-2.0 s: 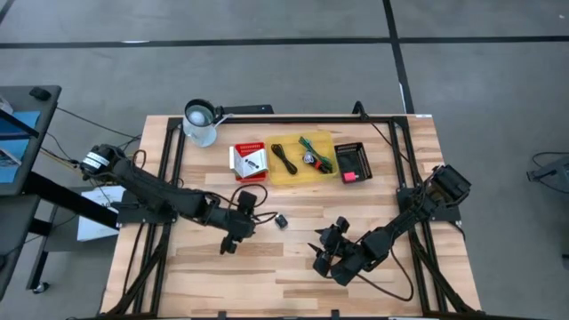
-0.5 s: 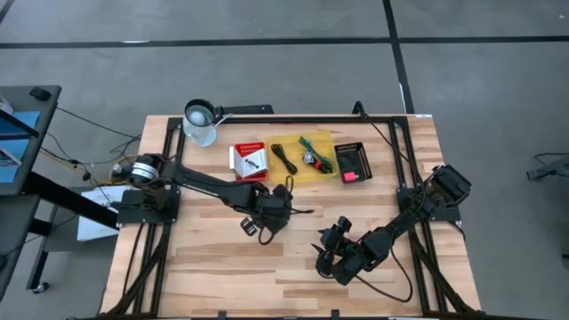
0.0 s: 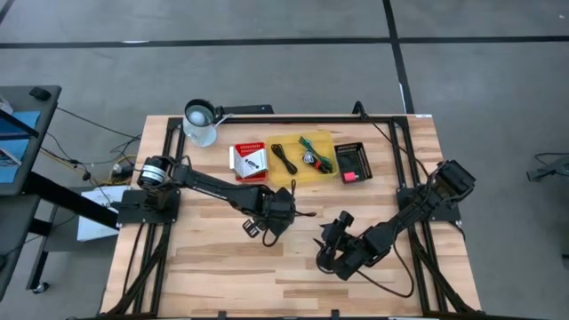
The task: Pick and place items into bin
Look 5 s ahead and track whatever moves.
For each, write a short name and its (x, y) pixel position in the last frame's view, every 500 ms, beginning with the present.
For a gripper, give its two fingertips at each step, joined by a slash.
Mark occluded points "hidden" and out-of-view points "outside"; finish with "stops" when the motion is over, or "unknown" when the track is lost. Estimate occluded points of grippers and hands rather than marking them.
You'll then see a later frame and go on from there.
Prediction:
robot's left gripper: (279, 213)/(271, 220) (281, 214)/(273, 221) (286, 214)/(277, 220) (289, 210)/(282, 219) (288, 202)/(280, 213) (289, 204)/(281, 215) (283, 212)/(273, 222) (284, 210)/(274, 220) (286, 210)/(277, 220) stops

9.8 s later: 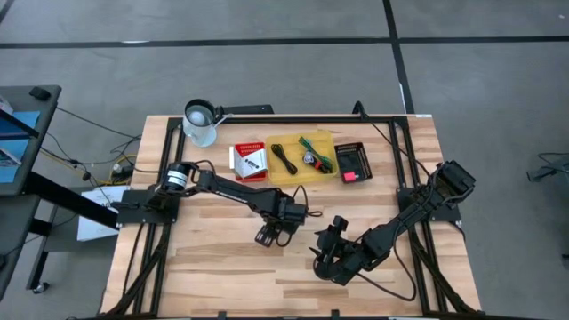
robot's left gripper: (278, 221)/(272, 231) (276, 222)/(272, 229) (278, 214)/(274, 222) (286, 204)/(282, 212) (292, 200)/(288, 208) (291, 201)/(287, 209) (291, 202)/(287, 210) (291, 203)/(286, 211) (295, 201)/(291, 210) (301, 197)/(298, 206) (301, 196)/(298, 205)
robot's right gripper: (310, 248)/(315, 234) (309, 248)/(313, 234) (308, 247)/(312, 232) (313, 245)/(316, 229) (312, 234)/(317, 219) (308, 229)/(316, 216) (302, 225)/(310, 212) (307, 216)/(313, 204) (350, 197)/(354, 182) (358, 191)/(361, 175) (337, 198)/(341, 182)

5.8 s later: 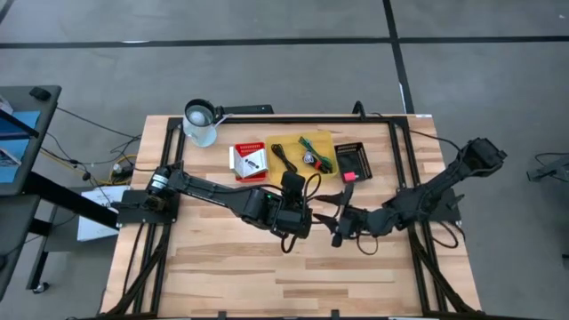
robot's left gripper: (301, 194)/(298, 203) (300, 194)/(298, 203) (300, 194)/(298, 203) (300, 194)/(298, 204) (300, 194)/(298, 204) (300, 194)/(298, 204) (300, 194)/(297, 203) (297, 194)/(295, 203) (295, 194)/(293, 203) (295, 192)/(292, 205) (282, 185)/(280, 200)
robot's right gripper: (313, 214)/(315, 199) (303, 208)/(306, 194) (298, 210)/(301, 195) (298, 208)/(301, 194) (299, 206)/(301, 196) stops

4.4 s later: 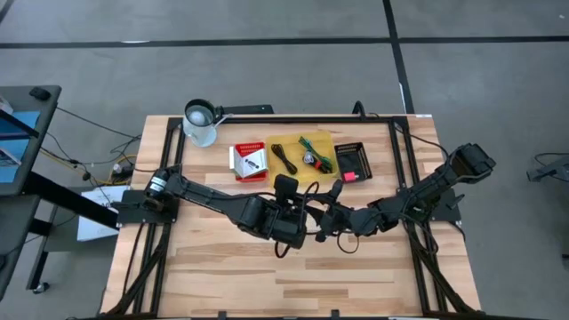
small black power adapter: (299, 200) (300, 199) (303, 189) (319, 162) hidden hidden hidden hidden hidden (349, 165) (349, 165)
robot's left gripper: (295, 193)/(292, 204) (286, 187)/(283, 203) (272, 179)/(272, 194) (266, 172)/(268, 188) (265, 170)/(267, 186) (265, 173)/(266, 190) (265, 175)/(265, 191) (262, 191)/(260, 209) (282, 194)/(277, 213) (269, 142)/(267, 162) (260, 143)/(256, 158)
robot's right gripper: (301, 204)/(303, 195) (301, 203)/(303, 195) (304, 194)/(306, 187) (323, 165)/(326, 158) (346, 151)/(350, 144) (355, 156)/(358, 148) (358, 158)/(361, 149) (357, 158)/(361, 148) (325, 181)/(325, 170) (390, 171)/(387, 157) (386, 179)/(384, 166)

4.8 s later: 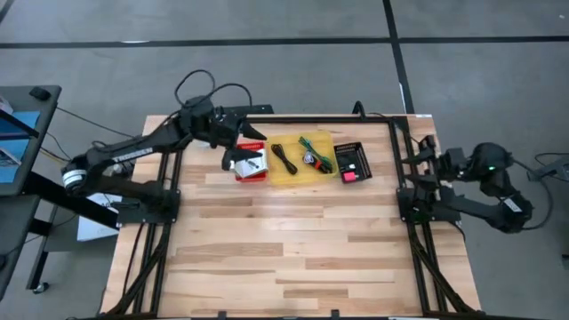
robot's left gripper: (267, 140)/(263, 155) (243, 155)/(240, 170) (233, 177)/(230, 193) (228, 184)/(225, 200) stops
robot's right gripper: (401, 175)/(399, 162) (375, 186)/(371, 173) (358, 181)/(355, 170) (358, 183)/(355, 173) (356, 175)/(356, 166) (352, 177)/(353, 168) stops

